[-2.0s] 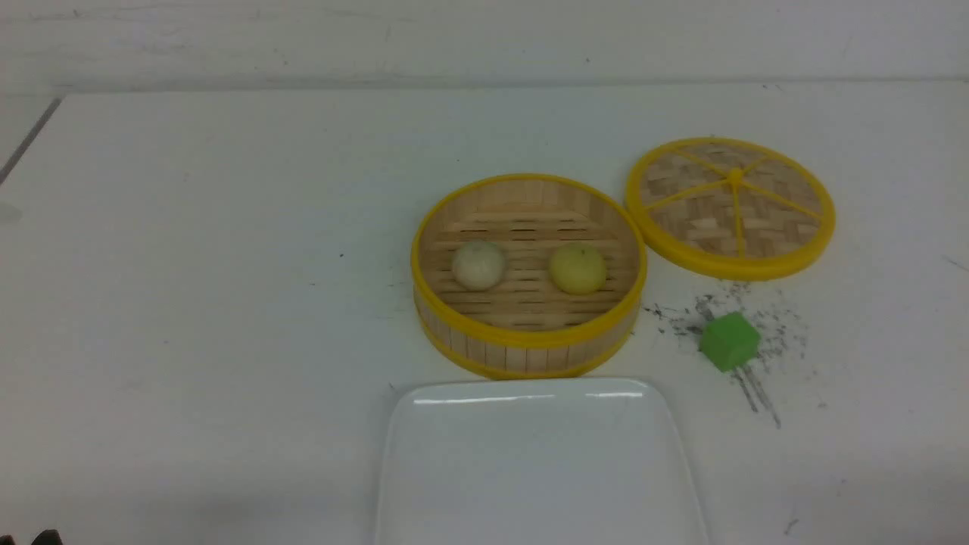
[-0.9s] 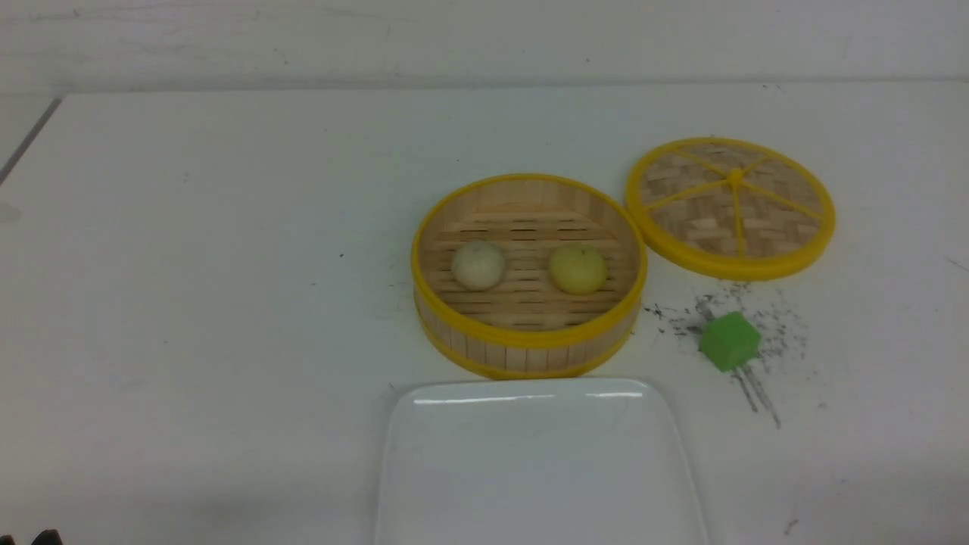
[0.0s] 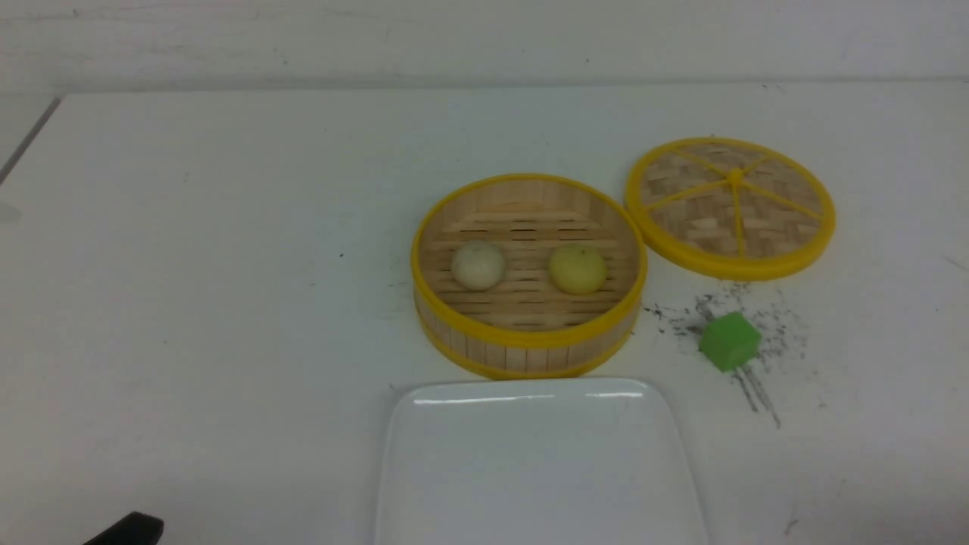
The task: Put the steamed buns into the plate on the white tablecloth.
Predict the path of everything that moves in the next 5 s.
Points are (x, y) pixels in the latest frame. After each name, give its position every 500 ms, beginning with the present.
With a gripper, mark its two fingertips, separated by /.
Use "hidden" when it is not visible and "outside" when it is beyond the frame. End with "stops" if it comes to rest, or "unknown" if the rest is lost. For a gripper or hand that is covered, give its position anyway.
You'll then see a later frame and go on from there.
yellow steamed bun: (577, 268) (577, 268) (577, 268) (577, 268) (584, 286) (611, 378) (629, 461) (613, 501) stops
robot's left gripper: outside/(143, 526) (70, 448)/(70, 447) outside outside outside outside outside (179, 439)/(220, 421) (350, 258)/(401, 243) (471, 226)/(517, 232) (463, 258)/(495, 268)
robot's right gripper: outside outside (912, 438)/(920, 438) (638, 310)/(672, 299) (570, 275)/(611, 263) (637, 237)/(640, 236) (620, 487)/(634, 479) (657, 416)/(711, 387) (947, 429)/(947, 429) (932, 426)/(932, 426) (926, 425)/(927, 425)

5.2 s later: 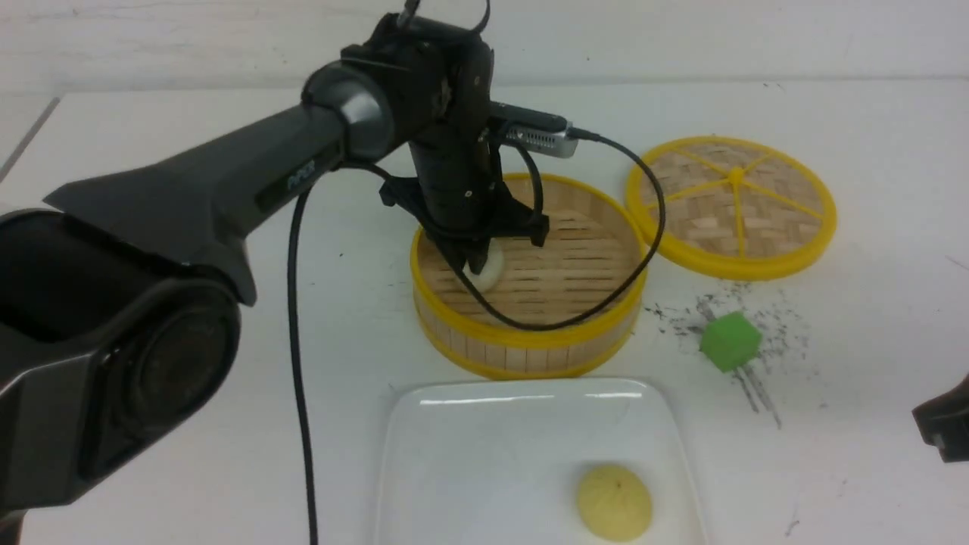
white steamed bun: (481, 265) (472, 95) (471, 292) (469, 489) stops
robot's left gripper: (478, 262)/(481, 263) (466, 102)/(470, 102) (464, 484)/(478, 488) (460, 421)/(524, 432) (465, 374)/(512, 383) (490, 375)/(490, 375) (486, 371)/(487, 371) (439, 342)/(439, 343) (163, 158)/(166, 159) (72, 385)/(75, 385) (328, 372)/(330, 373)
robot's right gripper: (923, 425)/(925, 424) (923, 425)/(925, 424) (919, 426)/(923, 425) outside outside outside outside outside outside outside outside

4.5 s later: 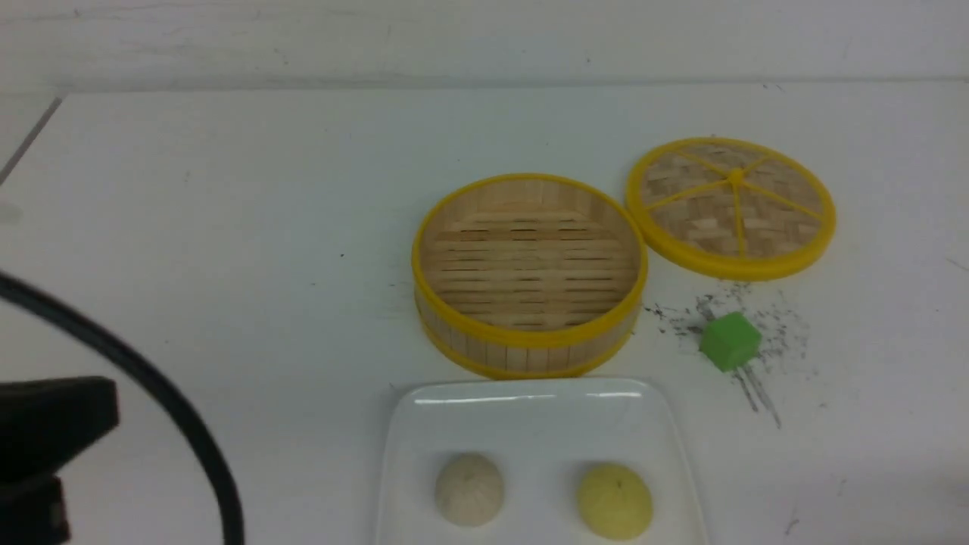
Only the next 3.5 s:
robot's left gripper: (101, 391)/(104, 391) (331, 378)/(333, 379) (320, 452)/(323, 453) (271, 489)/(278, 492) (78, 502)/(89, 503) outside stops

